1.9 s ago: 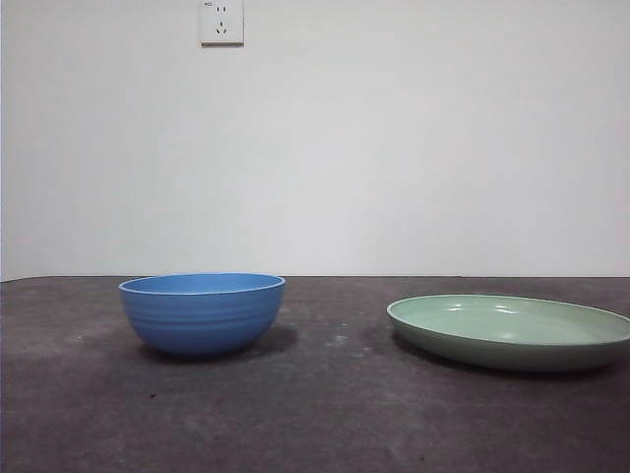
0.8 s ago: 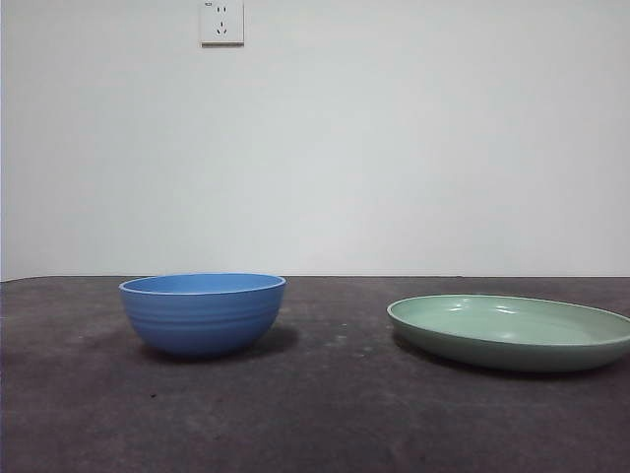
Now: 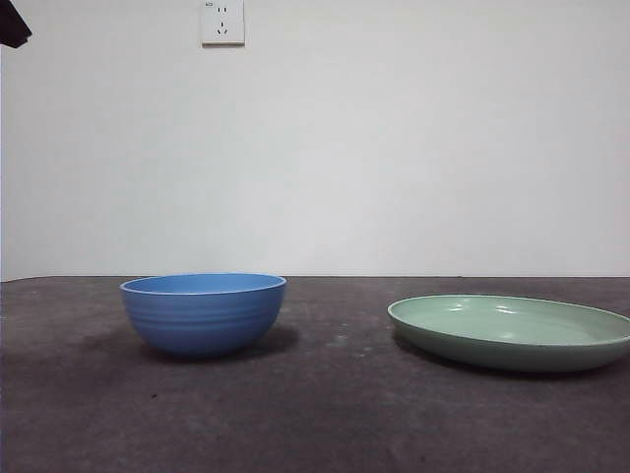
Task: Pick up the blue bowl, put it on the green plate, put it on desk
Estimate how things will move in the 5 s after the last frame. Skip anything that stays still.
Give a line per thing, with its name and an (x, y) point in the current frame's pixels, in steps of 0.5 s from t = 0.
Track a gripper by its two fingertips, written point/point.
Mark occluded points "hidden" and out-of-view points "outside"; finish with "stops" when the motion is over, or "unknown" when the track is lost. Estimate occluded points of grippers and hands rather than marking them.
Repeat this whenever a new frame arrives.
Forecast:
blue bowl: (203, 314) (203, 314) (203, 314) (203, 314) (203, 314) (203, 314) (203, 314) (203, 314) (210, 294) (270, 207) (368, 152)
left gripper: (19, 45)/(30, 35) (4, 76)/(43, 1) (25, 72)/(70, 1) (57, 93)/(111, 38) (96, 171)/(159, 144) (115, 261)/(179, 245) (124, 300)/(176, 291) (134, 299)/(155, 298) (146, 275)/(156, 276) (201, 194)/(212, 192) (296, 151)/(306, 147)

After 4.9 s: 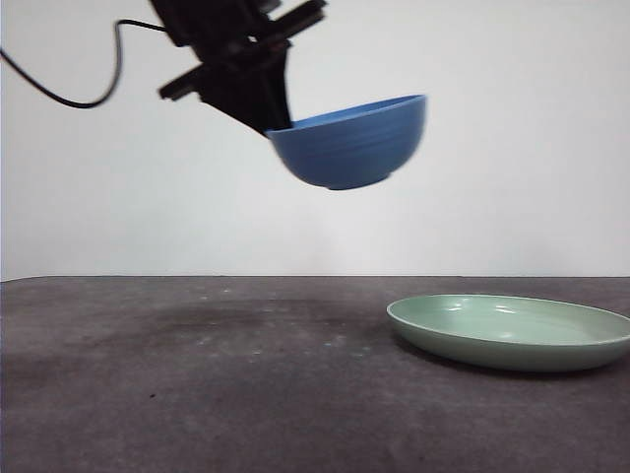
blue bowl: (348, 141) (445, 197) (472, 254) (496, 300) (504, 306) stops
left gripper: (277, 140)/(287, 136) (369, 196)/(380, 192) (396, 251)/(406, 248) (416, 295)/(429, 291) (410, 290)/(438, 281) (399, 232)/(431, 225) (359, 99)/(389, 84) outside outside outside (184, 81)/(212, 18)

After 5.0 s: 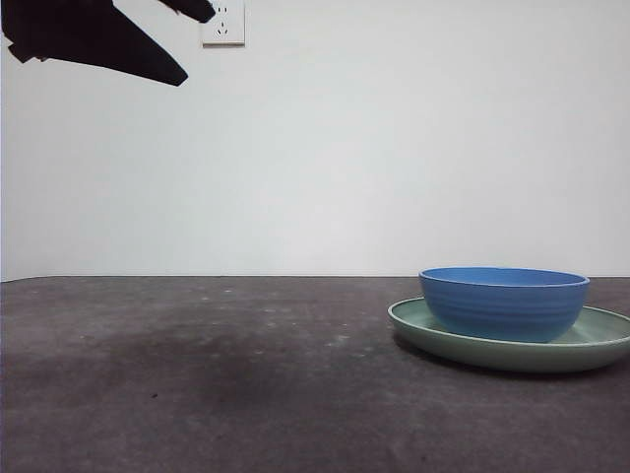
blue bowl: (504, 306) (504, 306) (504, 306) (504, 306) (504, 306) (496, 303) (470, 247) (380, 215) (320, 255) (299, 302) (299, 306)
green plate: (513, 333) (513, 333) (513, 333) (513, 333) (513, 333) (508, 332) (480, 275) (386, 243) (325, 285) (304, 331) (304, 335)
right gripper: outside outside outside (612, 263)/(628, 273) (600, 325)/(628, 337) (596, 317)/(614, 324) (569, 263)/(583, 267) (481, 232)/(494, 234) (424, 271)/(437, 274) (404, 308)/(421, 314) (413, 236)/(444, 251)

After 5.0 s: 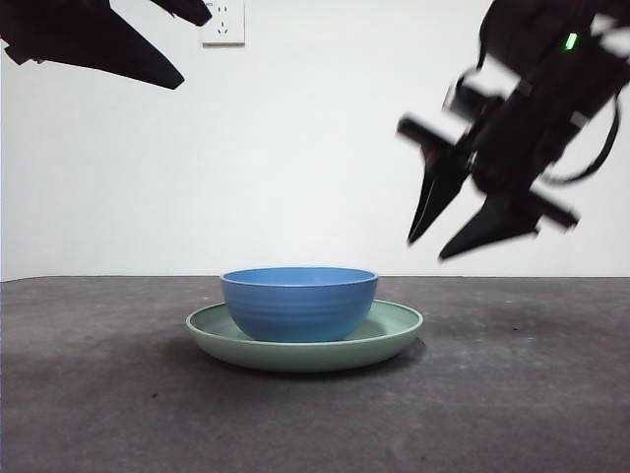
left gripper: (180, 84)/(208, 21) (180, 84)/(208, 21) (180, 84)/(208, 21) (180, 84)/(208, 21) (187, 66)/(200, 40) (189, 60)/(198, 46) (188, 49)/(197, 35) outside outside outside outside
right gripper: (409, 242)/(441, 257) (487, 73)/(516, 102) (552, 7)/(581, 38) (564, 0)/(593, 32) (575, 5)/(588, 20) stops

